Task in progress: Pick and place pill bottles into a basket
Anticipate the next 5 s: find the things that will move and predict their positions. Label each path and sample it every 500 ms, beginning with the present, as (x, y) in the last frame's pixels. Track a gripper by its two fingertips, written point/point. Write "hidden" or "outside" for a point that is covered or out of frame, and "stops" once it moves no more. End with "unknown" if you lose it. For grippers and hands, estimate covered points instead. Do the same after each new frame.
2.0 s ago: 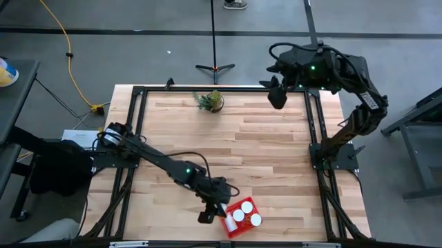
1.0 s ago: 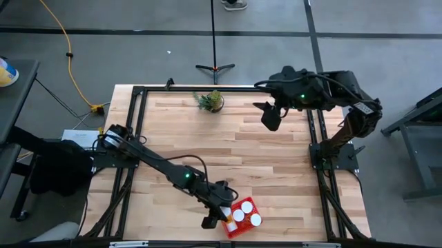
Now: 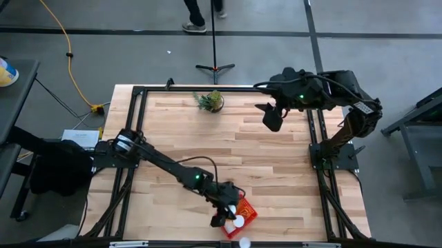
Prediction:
robot's left gripper: (235, 209)/(233, 220) (236, 205)/(233, 219) (244, 193)/(242, 207) (242, 166)/(241, 180) (236, 139)/(236, 154) (219, 131)/(220, 145) (207, 120)/(209, 135) (193, 119)/(196, 134) (176, 120)/(178, 136) (172, 138)/(171, 152) (177, 156)/(176, 168)
robot's right gripper: (256, 105)/(261, 93) (259, 108)/(264, 96) (259, 108)/(264, 96) (261, 108)/(266, 95) (269, 99)/(274, 86) (279, 97)/(283, 83) (291, 95)/(294, 81) (293, 94)/(297, 80) (293, 93)/(298, 79) (290, 93)/(295, 80) (290, 94)/(294, 81)

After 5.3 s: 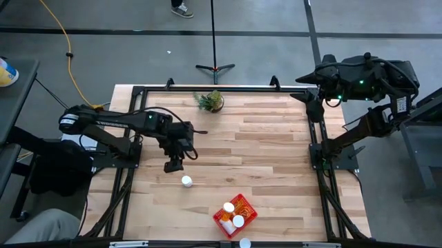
robot's left gripper: (183, 158)/(182, 170) (183, 160)/(182, 172) (186, 168)/(185, 180) (187, 168)/(187, 181) (186, 172)/(185, 185) stops

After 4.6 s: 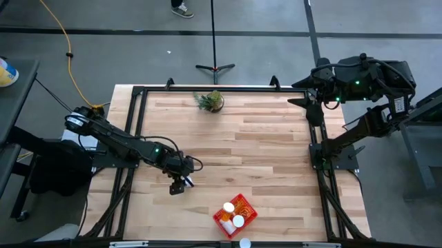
white pill bottle: (187, 181) (187, 181) (187, 181) (187, 181) hidden (208, 181) (217, 182) (230, 191) (244, 198) (240, 200) (238, 204)
robot's left gripper: (185, 173)/(186, 186) (189, 174)/(189, 187) (189, 175)/(190, 188) (189, 176)/(189, 187) (189, 178)/(189, 187) (202, 179)/(202, 189) (221, 179)/(220, 189) (235, 191)/(234, 202) (246, 195)/(246, 205) (243, 197)/(244, 206) (240, 201)/(241, 211)
robot's right gripper: (287, 100)/(291, 87) (287, 100)/(291, 87) (287, 102)/(290, 88) (287, 103)/(290, 90) (287, 103)/(290, 90) (287, 103)/(290, 90) (287, 104)/(290, 91) (280, 111)/(282, 98) (274, 122)/(275, 108) (276, 129)/(276, 115) (276, 130)/(276, 115)

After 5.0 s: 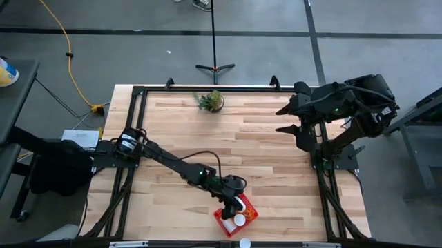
robot's left gripper: (240, 201)/(241, 211) (241, 201)/(242, 212) (249, 194)/(249, 206) (247, 176)/(248, 189) (225, 141)/(227, 155) (211, 141)/(214, 156) (209, 142)/(211, 157) (208, 146)/(210, 161) stops
robot's right gripper: (276, 130)/(276, 115) (276, 130)/(276, 115) (276, 130)/(276, 115) (277, 140)/(275, 125) (276, 163)/(273, 149) (269, 207)/(265, 193) (276, 236)/(273, 222) outside outside/(266, 247) outside/(256, 246) outside/(253, 240)

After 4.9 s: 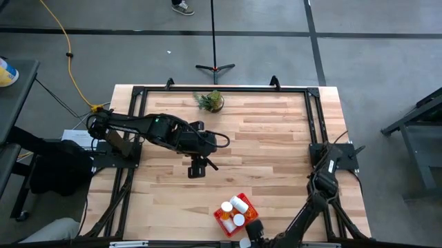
white-capped pill bottle: (244, 243) (244, 243) (244, 243) (244, 243) hidden hidden hidden hidden (229, 212) (227, 211) hidden
robot's right gripper: outside/(252, 240) outside/(255, 245) outside outside/(247, 247) outside/(239, 246) outside/(240, 247) outside (247, 243)/(247, 243) (235, 222)/(235, 222) (228, 220)/(228, 220) (227, 222)/(226, 220)

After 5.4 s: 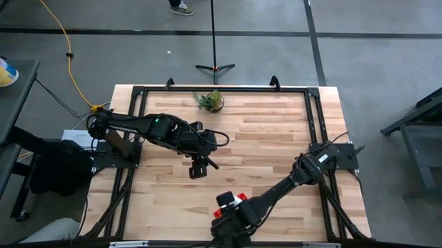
robot's left gripper: (208, 147)/(210, 162) (206, 142)/(208, 157) (186, 119)/(190, 135) (165, 105)/(168, 120) (158, 107)/(157, 120) (152, 102)/(153, 115) (150, 103)/(152, 116) (139, 120)/(133, 134) (140, 122)/(134, 137) (149, 128)/(144, 142) (154, 129)/(150, 142)
robot's right gripper: (227, 224)/(225, 218) (228, 217)/(224, 208) (221, 182)/(219, 171) (241, 145)/(240, 133) (292, 122)/(292, 110) (310, 114)/(311, 104) (305, 115)/(306, 107) (301, 119)/(302, 112) (304, 120)/(304, 114) (300, 125)/(300, 119) (297, 127)/(297, 122)

